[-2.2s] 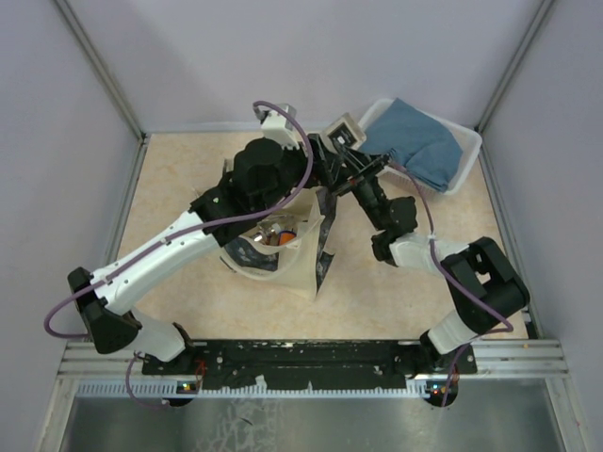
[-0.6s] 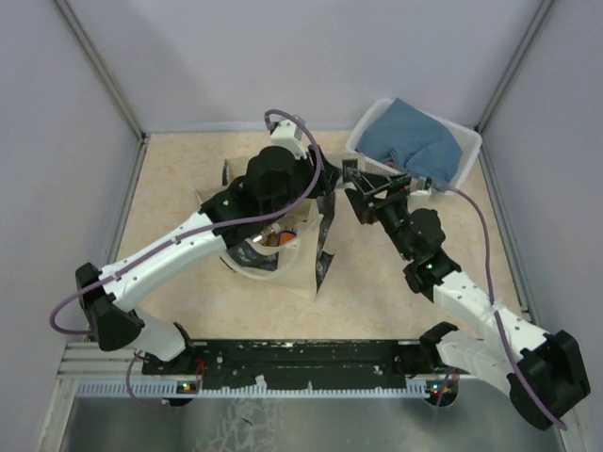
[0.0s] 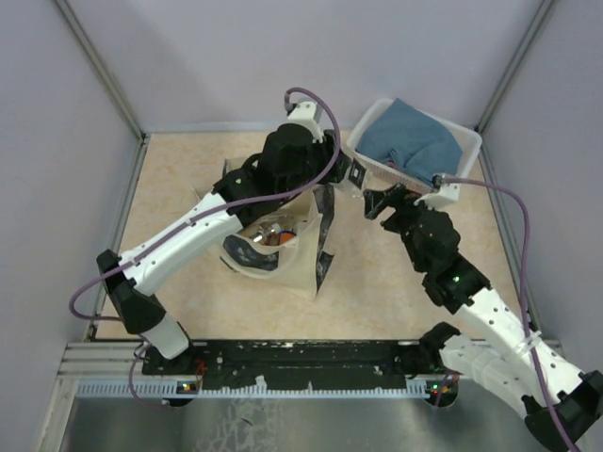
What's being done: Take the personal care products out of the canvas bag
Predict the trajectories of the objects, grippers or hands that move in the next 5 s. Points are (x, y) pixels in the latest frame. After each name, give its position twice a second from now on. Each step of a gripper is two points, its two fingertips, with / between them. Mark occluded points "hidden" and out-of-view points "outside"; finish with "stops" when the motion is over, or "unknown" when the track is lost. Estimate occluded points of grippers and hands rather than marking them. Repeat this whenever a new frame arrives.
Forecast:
clear square bottle with dark cap: (352, 173) (362, 163) (358, 163) (354, 163) (355, 175) (356, 180) (371, 183) (401, 190) (404, 196) (392, 184) (374, 173)
robot's left gripper: (330, 158)/(348, 158) (346, 159)/(364, 160) (344, 164)/(362, 164) (329, 157)/(347, 156) (335, 164)/(352, 163) (334, 164)/(351, 162) (306, 134)/(335, 131) (277, 140)/(307, 137) (267, 151)/(296, 148) (251, 155)/(280, 152) (247, 160)/(278, 156)
robot's right gripper: (368, 189)/(395, 198) (353, 212)/(392, 204) (355, 201)/(387, 195) (352, 183)/(383, 180) (350, 176)/(366, 173) (351, 175)/(367, 173) (362, 187)/(378, 185) (407, 193)/(424, 195) (390, 212)/(404, 211) (383, 194)/(397, 193) (361, 180)/(374, 178)

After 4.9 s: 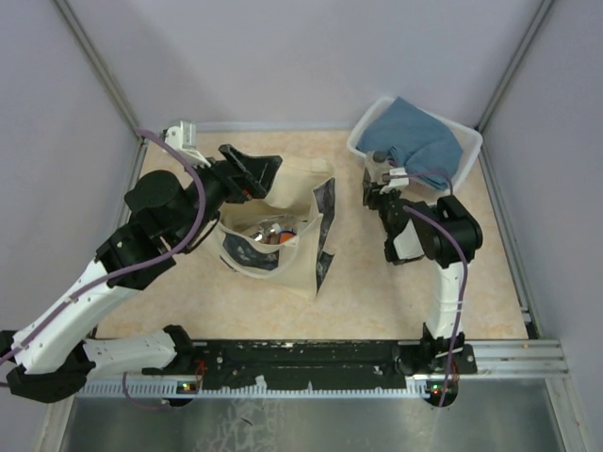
clear square bottle with dark cap: (376, 173) (362, 175) (363, 177) (363, 178) hidden hidden (363, 178) hidden hidden (363, 178) (363, 178)
cream canvas bag: (277, 225) (277, 225) (277, 225) (277, 225) (277, 225) (277, 225) (277, 225) (277, 225) (275, 226) (270, 234) (270, 246)
robot's left gripper: (248, 160)/(278, 156) (253, 159)/(285, 156) (248, 159)/(280, 155) (213, 184)/(244, 177) (221, 224)/(251, 215) (217, 235)/(244, 223) (215, 237)/(244, 224) (224, 237)/(255, 227) (238, 241)/(238, 241) (223, 264)/(223, 264) (229, 276)/(229, 276)
robot's right gripper: (365, 181)/(378, 179) (350, 179)/(367, 174) (355, 184)/(383, 174) (371, 155)/(411, 145) (337, 164)/(347, 159) (339, 167)/(351, 161) (338, 169)/(351, 163) (337, 170)/(348, 164) (273, 179)/(285, 168) (259, 244)/(270, 232) (257, 285)/(270, 271)

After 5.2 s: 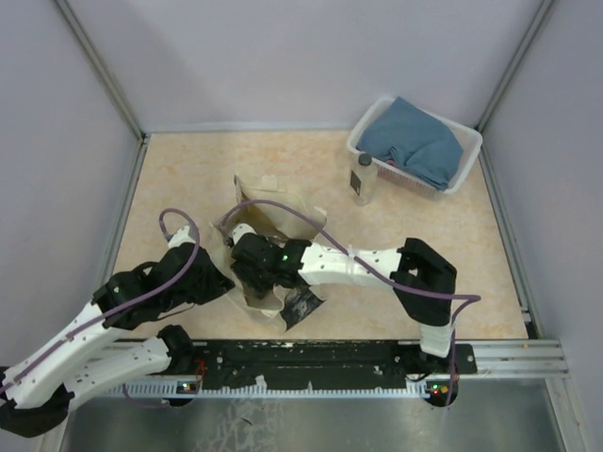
cream canvas bag: (269, 252) (270, 254) (271, 256) (265, 255) (261, 254) (259, 252) (257, 252) (254, 258) (251, 259) stops
amber bottle with shiny collar: hidden hidden (252, 252) hidden hidden hidden (236, 250) hidden hidden hidden hidden
orange tube with blue cap: hidden hidden (281, 264) (276, 259) (271, 255) (268, 260) (263, 266) (270, 270) (263, 276) stops
robot's left gripper: (232, 283)/(232, 283) (234, 288)/(234, 288) (240, 291)/(240, 291) (238, 289)/(238, 289) (232, 284)/(232, 284) (226, 277)/(226, 277) (225, 275)/(225, 275) (219, 280)/(219, 280) (216, 281)/(216, 281) (211, 275)/(211, 275) (212, 274)/(212, 274)
robot's right gripper: (256, 286)/(270, 271) (266, 233)/(285, 223) (260, 252)/(275, 239) (252, 260)/(262, 244) (241, 260)/(247, 244) (257, 264)/(267, 246) (265, 274)/(272, 257) (252, 291)/(258, 271) (248, 297)/(255, 277) (244, 294)/(255, 277) (242, 291)/(243, 288)

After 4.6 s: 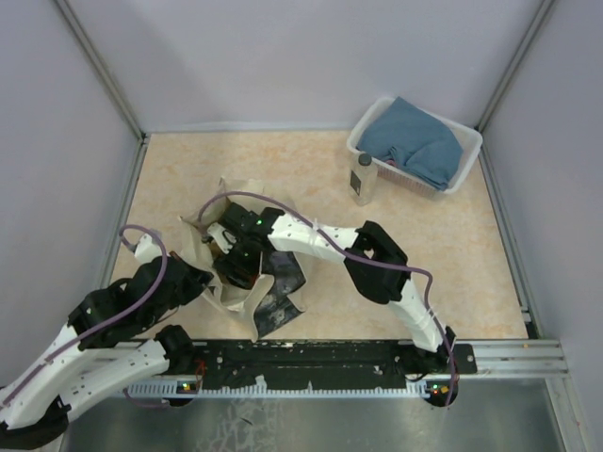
cream canvas bag: (246, 258) (250, 259) (257, 256) (260, 255) (260, 255) (261, 258) (263, 262) (259, 260) (249, 262) (245, 266) (245, 269)
amber bottle with shiny collar: hidden hidden (244, 254) (244, 254) (244, 254) (244, 254) hidden (246, 259) (244, 258) (244, 264) (246, 267)
orange tube with blue cap: (258, 276) (265, 276) (270, 274) (270, 274) (270, 274) (270, 274) (270, 273) (269, 272) (266, 272) (267, 276) (269, 277)
robot's left gripper: (211, 274)/(211, 274) (213, 273)/(213, 273) (216, 272)/(216, 272) (215, 272)/(215, 272) (218, 272)/(218, 272) (236, 274)/(236, 274) (232, 304)/(232, 304) (219, 292)/(219, 292) (199, 291)/(199, 291) (199, 296)/(199, 296) (202, 296)/(202, 296)
robot's right gripper: (241, 297)/(252, 279) (245, 290)/(245, 290) (273, 257)/(274, 256) (277, 207)/(278, 207) (254, 229)/(254, 228) (264, 266)/(270, 257) (252, 267)/(262, 250) (229, 259)/(241, 238) (214, 260)/(223, 240) (225, 269)/(236, 248) (234, 273)/(244, 251)

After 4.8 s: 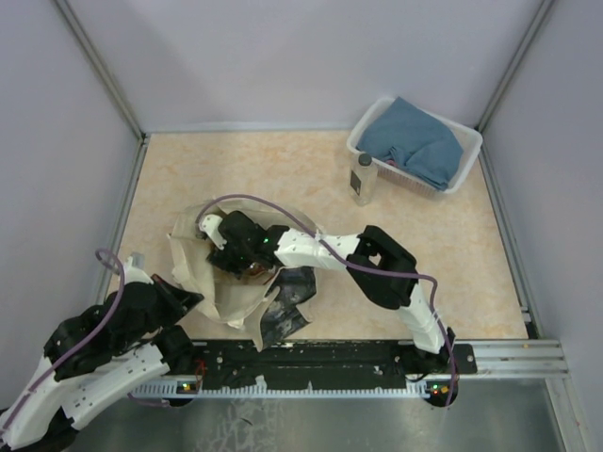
cream canvas bag: (245, 267) (245, 270) (251, 273) (259, 275) (264, 276) (264, 272) (264, 266) (266, 266) stops
amber bottle with shiny collar: (244, 266) (248, 269) (250, 269) (253, 268) (254, 267) hidden hidden hidden (250, 250) stops
orange tube with blue cap: (269, 277) hidden hidden hidden (277, 288) hidden hidden hidden (273, 291) stops
silvery clear tube: hidden hidden hidden hidden (276, 267) hidden hidden hidden (280, 249) stops
robot's left gripper: (202, 296)/(202, 296) (203, 295)/(203, 295) (209, 292)/(209, 292) (211, 291)/(211, 291) (212, 291)/(212, 291) (215, 283)/(215, 282) (212, 280)/(213, 279) (213, 277)/(213, 276) (216, 280)/(217, 279) (213, 278)/(217, 275) (214, 266)/(219, 263)
robot's right gripper: (229, 271)/(240, 249) (238, 276)/(247, 254) (249, 280)/(261, 260) (241, 238)/(241, 238) (248, 245)/(257, 234) (259, 298)/(268, 282) (241, 293)/(256, 270) (247, 274)/(247, 273) (247, 218)/(248, 217) (248, 192)/(249, 191) (253, 205)/(271, 192)

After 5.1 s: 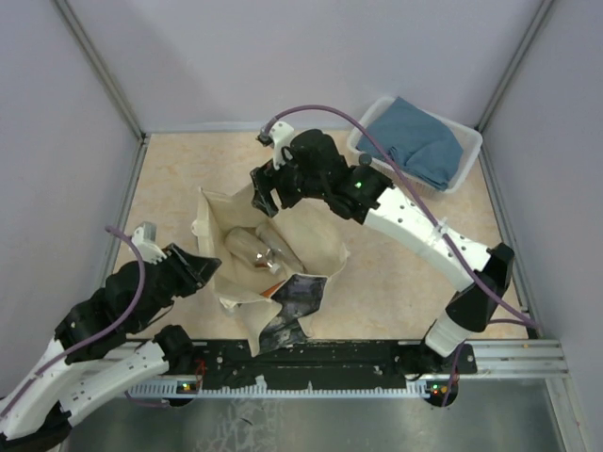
cream canvas bag: (270, 265) (273, 270) (276, 276) (279, 277) (278, 273) (278, 268) (282, 263) (280, 259) stops
amber bottle with shiny collar: (250, 250) hidden hidden hidden hidden hidden (266, 252) (263, 252) stops
orange tube with blue cap: (273, 291) hidden hidden (270, 287) (273, 286) (276, 284) (279, 279) (278, 274) (277, 269) stops
silvery clear tube: (280, 249) hidden hidden hidden hidden hidden (299, 252) (294, 248) (289, 244) (287, 245) hidden
robot's left gripper: (213, 263)/(220, 260) (205, 249)/(214, 246) (249, 294)/(249, 294) (249, 299)/(249, 299) (221, 281)/(223, 280) (230, 289)/(231, 288) (236, 289)/(237, 289) (239, 286)/(240, 285) (231, 287)/(232, 287) stops
robot's right gripper: (253, 202)/(275, 185) (246, 227)/(264, 207) (270, 287)/(286, 269) (272, 283)/(288, 264) (259, 273)/(275, 252) (261, 262)/(277, 241) (268, 236)/(289, 213) (268, 218)/(288, 199) (265, 221)/(278, 204) (282, 259)/(296, 239) (290, 268)/(303, 247)

